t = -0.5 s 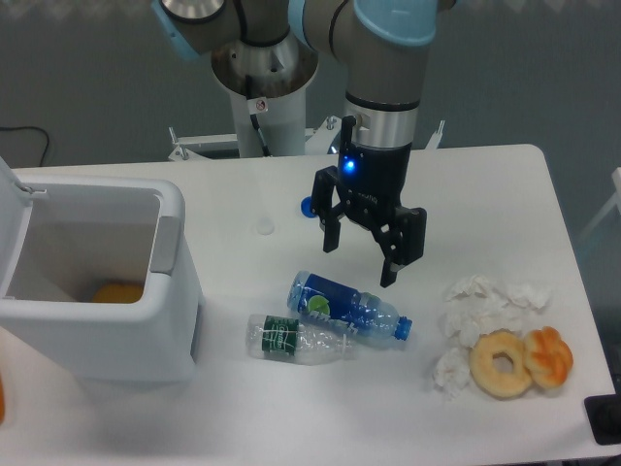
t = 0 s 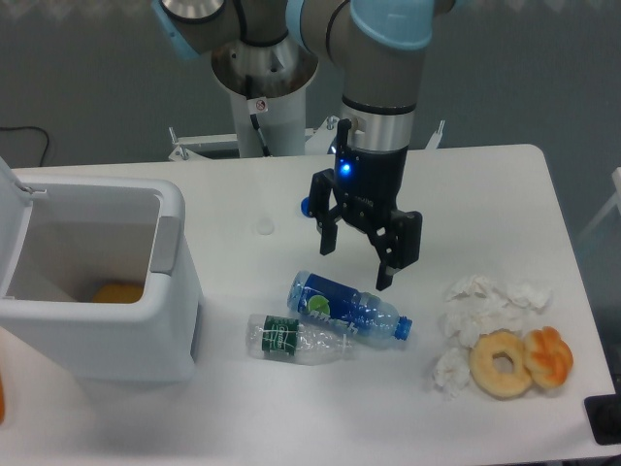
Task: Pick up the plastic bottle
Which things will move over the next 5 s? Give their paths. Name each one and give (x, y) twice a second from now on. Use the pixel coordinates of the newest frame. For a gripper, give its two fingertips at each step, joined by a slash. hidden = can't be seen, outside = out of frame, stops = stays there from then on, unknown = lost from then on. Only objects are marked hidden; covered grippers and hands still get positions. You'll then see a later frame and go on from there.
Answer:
gripper: (382, 284)/(330, 252) (350, 310)/(303, 275) (352, 312)/(301, 280) (352, 315)/(303, 283) (296, 350)/(269, 305) (289, 342)/(269, 296) (278, 351)/(261, 305) (271, 356)/(255, 310) (267, 356)/(253, 310) (262, 359)/(249, 312) (262, 359)/(251, 314)

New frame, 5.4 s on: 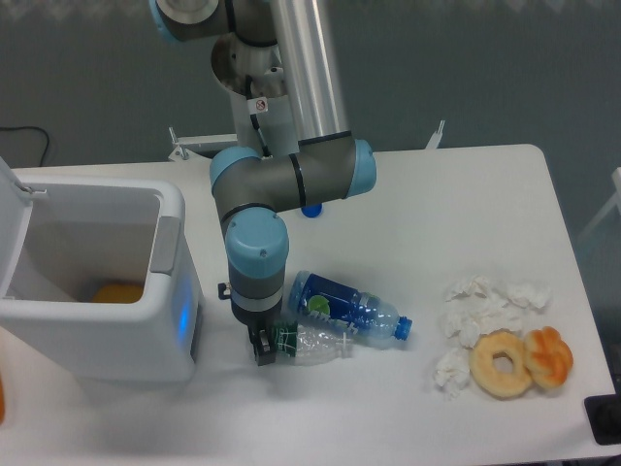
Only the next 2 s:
clear plastic bottle with green label: (301, 341) (304, 343) (313, 348) (327, 351) (359, 345)
gripper: (262, 357)/(252, 317) (263, 355)/(254, 320) (267, 355)/(258, 322) (289, 366)/(277, 332) (325, 361)/(302, 329)

